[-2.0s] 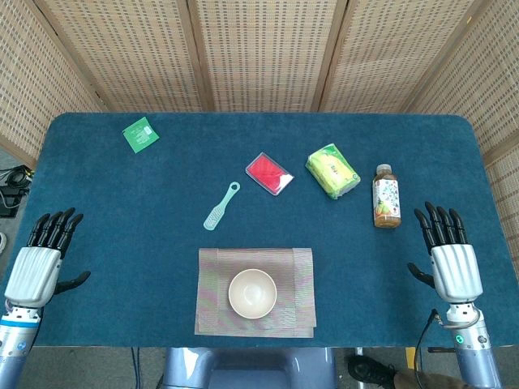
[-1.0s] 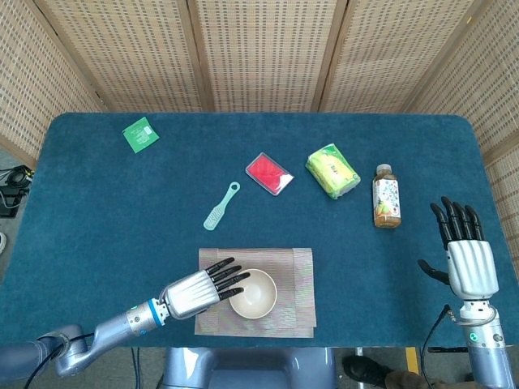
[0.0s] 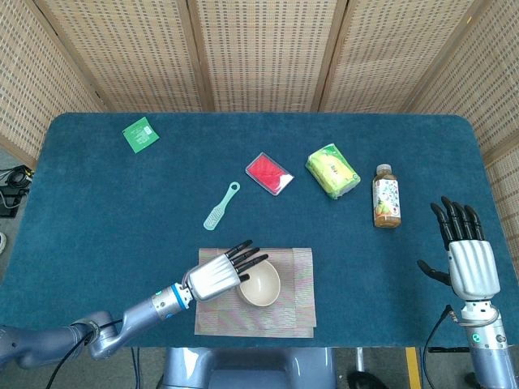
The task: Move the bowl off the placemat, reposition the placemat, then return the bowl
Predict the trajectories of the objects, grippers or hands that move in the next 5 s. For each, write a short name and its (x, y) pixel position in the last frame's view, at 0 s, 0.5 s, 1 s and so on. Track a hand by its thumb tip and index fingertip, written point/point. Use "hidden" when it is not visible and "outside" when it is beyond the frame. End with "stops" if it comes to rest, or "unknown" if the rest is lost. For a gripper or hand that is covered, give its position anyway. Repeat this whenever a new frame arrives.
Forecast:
beige bowl: (257, 283) (216, 211) (129, 167) (124, 179) (125, 189) stops
left robot hand: (240, 286)/(249, 277) (195, 222)/(201, 211) (115, 182)/(118, 172) (116, 194)/(116, 175) (140, 222)/(143, 175) (175, 285)/(192, 261) (186, 315)/(203, 303) (197, 324)/(211, 320) (197, 330)/(216, 319) (208, 326)/(220, 320) (210, 323)/(220, 318)
right robot hand: (418, 262)/(431, 204) (414, 264)/(425, 207) (406, 267)/(414, 210) (406, 267)/(414, 210) (406, 268)/(414, 211) (407, 268)/(415, 211) (408, 268)/(416, 210) stops

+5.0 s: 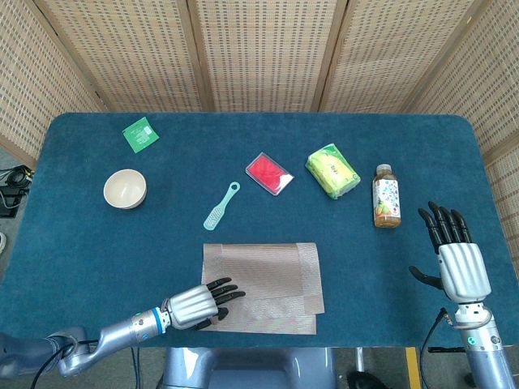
pinkish-brown woven placemat: (261, 288) (263, 285) (264, 281) (262, 264) (259, 238) (255, 237) stops
left robot hand: (210, 323)/(220, 318) (213, 316)/(217, 314) (224, 292)/(227, 291) (229, 209)/(231, 205) (210, 166)/(210, 153) (193, 173)/(187, 117) (131, 187)/(117, 125) (73, 234)/(51, 171) (78, 242)/(61, 179) (81, 243)/(66, 180) (85, 244)/(70, 182)
right robot hand: (410, 267)/(419, 209) (410, 267)/(419, 209) (410, 268)/(419, 210) (410, 267)/(419, 209) (410, 267)/(418, 209) (403, 271)/(406, 215) (377, 288)/(360, 243) (336, 310)/(305, 283) (293, 306)/(273, 293) (289, 298)/(271, 284) (284, 288)/(270, 276)

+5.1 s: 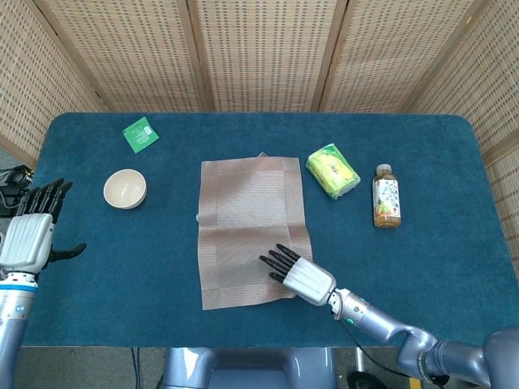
pinkish-brown woven placemat: (253, 233) (255, 246) (283, 268) (326, 248) (340, 245) (339, 245) (339, 245) (339, 245) (339, 245) (341, 244) (343, 244)
left robot hand: (85, 245)/(71, 182) (88, 246)/(75, 184) (93, 250)/(85, 189) (96, 250)/(89, 190) (104, 251)/(103, 192) (157, 262)/(180, 216) (217, 271)/(246, 248) (258, 275)/(280, 268) (272, 281)/(294, 276) (279, 284)/(301, 278) (283, 285)/(298, 281)
right robot hand: (283, 286)/(270, 275) (281, 292)/(277, 286) (330, 305)/(324, 299) (345, 229)/(333, 222) (388, 211)/(364, 182) (406, 242)/(398, 191) (407, 254)/(413, 199) (412, 251)/(422, 195) (416, 249)/(428, 193) stops

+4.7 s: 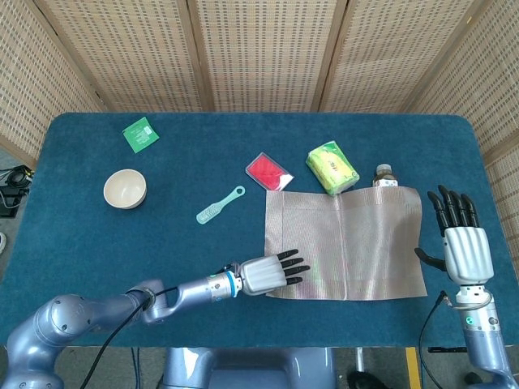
beige bowl: (125, 189) (125, 189) (125, 189) (125, 189) (125, 189) (125, 189) (125, 189) (125, 189) (125, 189) (125, 188) (148, 187)
pinkish-brown woven placemat: (343, 244) (344, 244) (336, 251) (309, 261) (278, 274) (256, 287) (250, 289) stops
left robot hand: (281, 285)/(302, 280) (285, 284)/(296, 281) (281, 282)/(287, 280) (252, 276)/(258, 273) (221, 292)/(226, 289) (202, 318)/(208, 315) (189, 326)/(210, 315) (164, 273)/(195, 224) (135, 234)/(149, 192) (126, 216)/(131, 191) (140, 209)/(144, 196)
right robot hand: (415, 249)/(429, 192) (414, 251)/(427, 193) (413, 252)/(427, 193) (410, 255)/(424, 197) (408, 259)/(422, 201) (408, 261)/(422, 203) (407, 260)/(421, 203) (406, 261)/(418, 203) stops

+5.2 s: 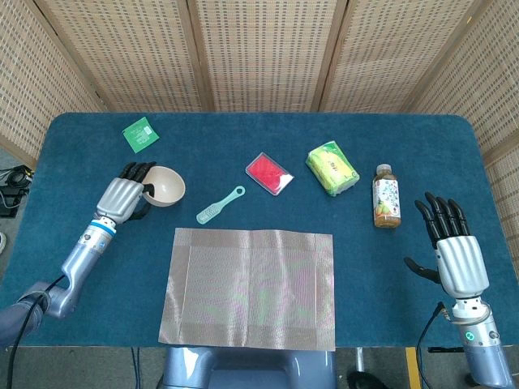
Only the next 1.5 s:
beige bowl: (162, 186) (224, 239) (256, 284) (253, 286)
left robot hand: (149, 205)/(152, 194) (204, 252)/(209, 247) (235, 292)/(240, 289) (232, 295)/(238, 291)

